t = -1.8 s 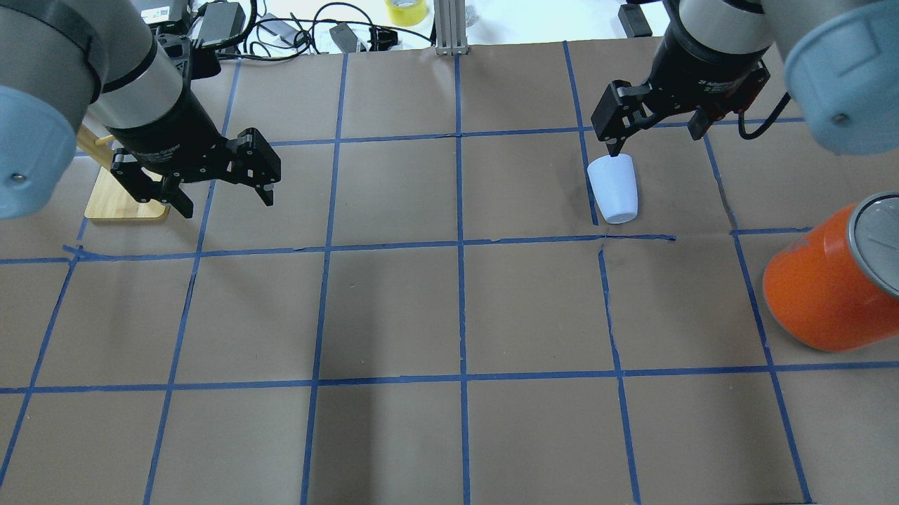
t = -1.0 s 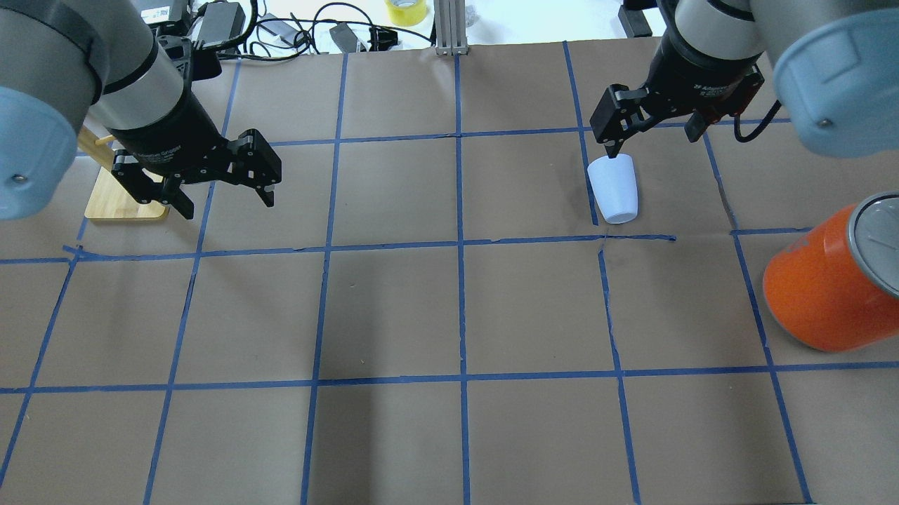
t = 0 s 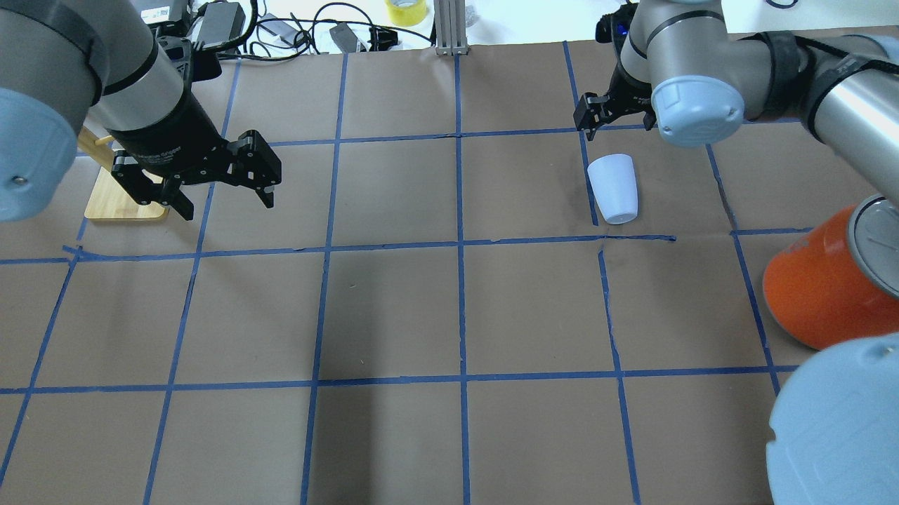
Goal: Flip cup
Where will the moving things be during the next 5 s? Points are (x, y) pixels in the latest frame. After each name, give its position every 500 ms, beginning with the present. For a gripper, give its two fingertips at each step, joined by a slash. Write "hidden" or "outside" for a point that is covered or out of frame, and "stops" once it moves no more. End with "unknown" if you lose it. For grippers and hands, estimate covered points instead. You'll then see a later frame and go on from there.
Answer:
pale blue cup: (614, 188) (614, 188) (614, 188) (614, 188) (614, 180) (587, 168) (505, 181) (457, 201) (442, 212) hidden hidden
robot's right gripper: (592, 133)/(645, 124) (594, 154)/(644, 147) (591, 168)/(639, 162) (589, 178)/(635, 172) (591, 180)/(630, 175) (570, 153)/(612, 145) (474, 172)/(511, 154) (420, 203)/(453, 177) (417, 218)/(436, 182) (415, 239)/(420, 199) (414, 250)/(415, 211)

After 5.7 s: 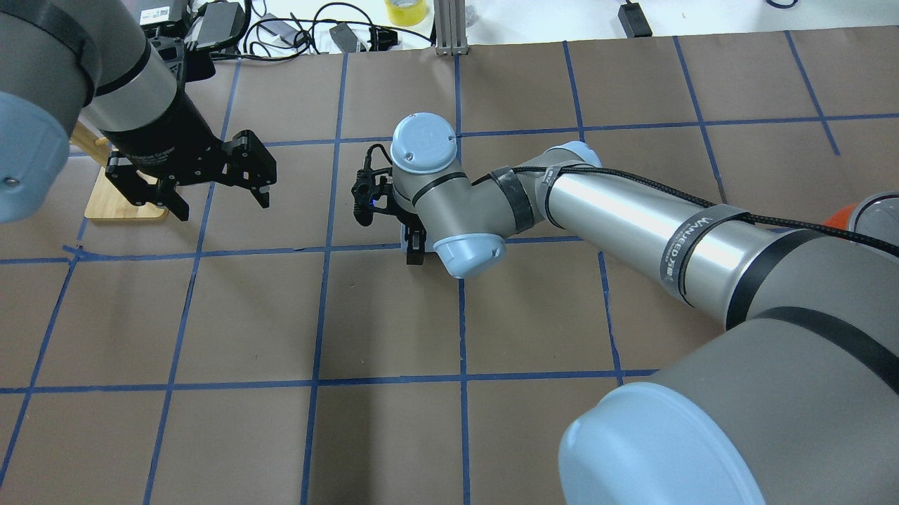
pale blue cup: (431, 230) (431, 230) (431, 230) (431, 230) (431, 230) (431, 230) (431, 230) (423, 224) (386, 202) (316, 169) (267, 153)
robot's left gripper: (191, 214)/(264, 202) (192, 213)/(265, 201) (199, 216)/(269, 203) (272, 204)/(327, 187) (343, 200)/(385, 179) (384, 222)/(423, 201) (400, 233)/(436, 213) (419, 221)/(431, 214) (409, 179)/(412, 177) (348, 146)/(351, 146) (275, 141)/(277, 141)
robot's right gripper: (415, 253)/(416, 209) (435, 234)/(440, 188) (505, 202)/(522, 157) (571, 179)/(614, 142) (618, 150)/(685, 124) (630, 123)/(702, 98) (632, 115)/(707, 94) stops

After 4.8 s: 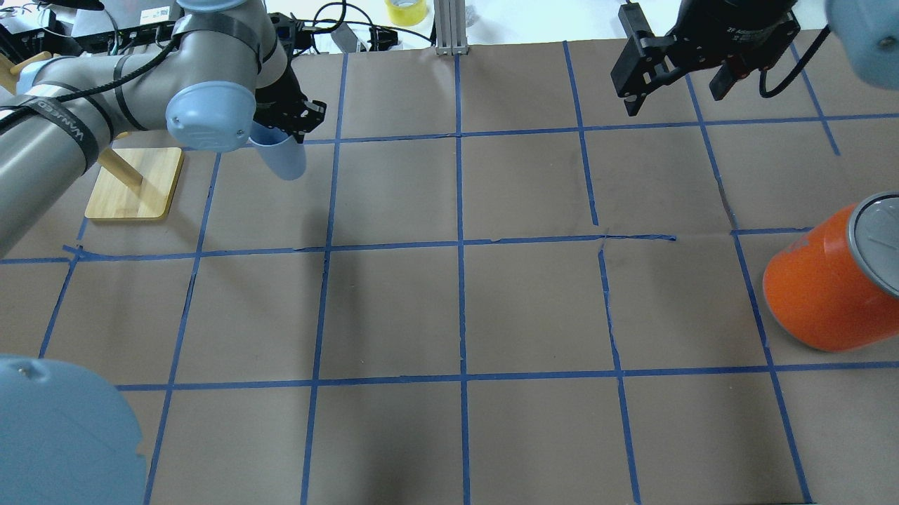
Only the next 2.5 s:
pale blue cup: (278, 150) (260, 157) (265, 162) stops
robot's left gripper: (296, 138)/(299, 138) (274, 145)/(277, 145) (278, 149)/(281, 149) (257, 149)/(287, 152) (194, 138)/(257, 144) (169, 161)/(240, 164)

